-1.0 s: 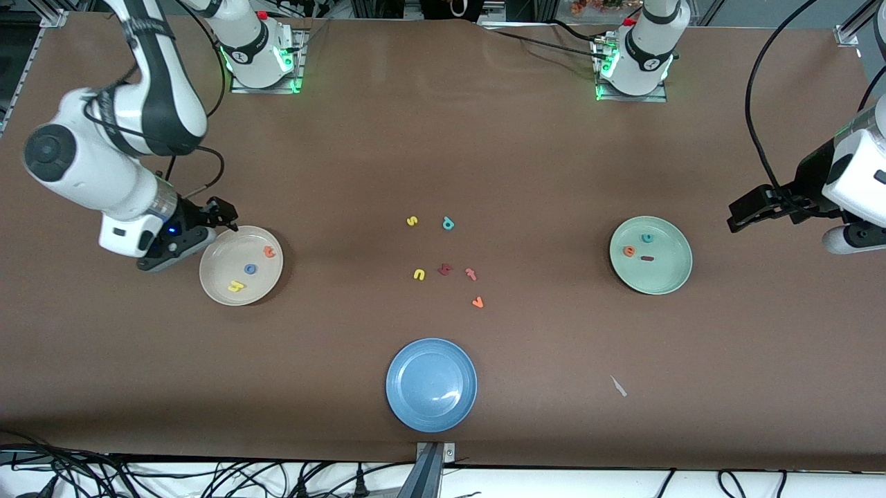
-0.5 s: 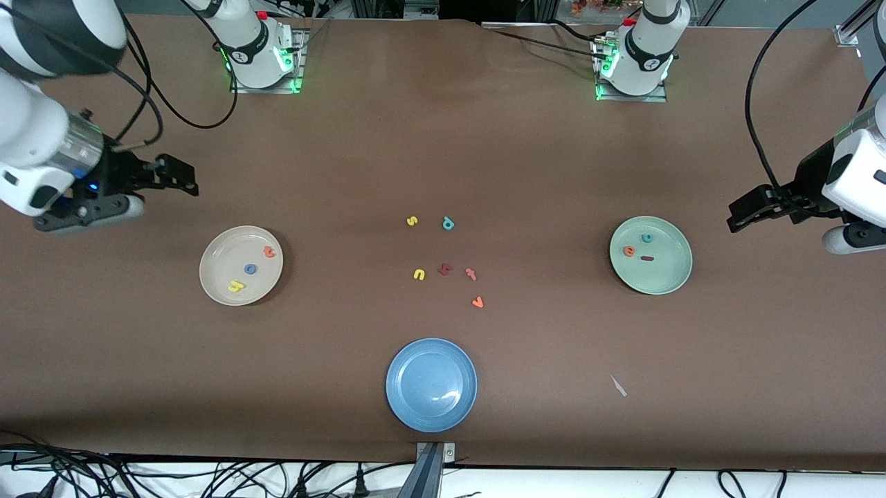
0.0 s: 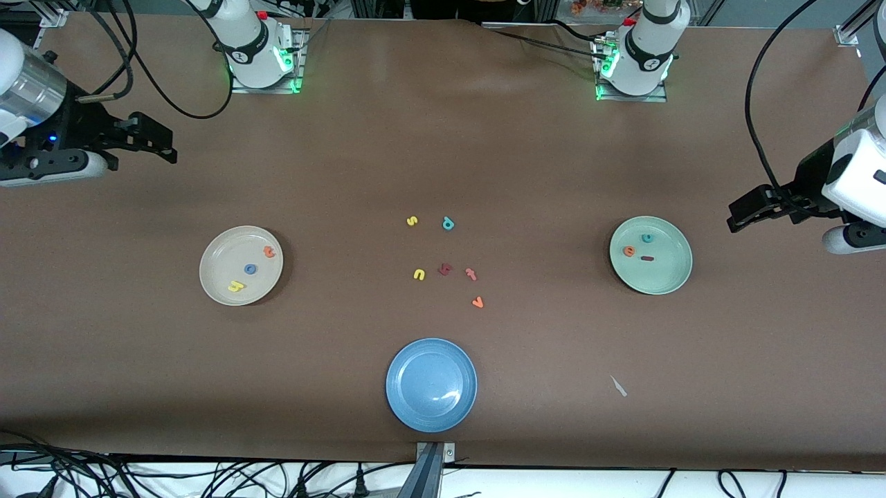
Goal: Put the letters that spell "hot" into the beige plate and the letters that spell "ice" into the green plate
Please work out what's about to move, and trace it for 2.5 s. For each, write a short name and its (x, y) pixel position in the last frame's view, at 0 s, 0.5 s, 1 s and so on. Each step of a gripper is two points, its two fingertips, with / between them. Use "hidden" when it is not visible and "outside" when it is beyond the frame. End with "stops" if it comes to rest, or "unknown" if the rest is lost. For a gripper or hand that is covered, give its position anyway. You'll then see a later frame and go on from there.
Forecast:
robot's right gripper: (120, 165)/(174, 159) (130, 166)/(184, 160) (120, 168)/(174, 162) (120, 170)/(175, 164) (112, 171)/(168, 166) (97, 172)/(154, 169)

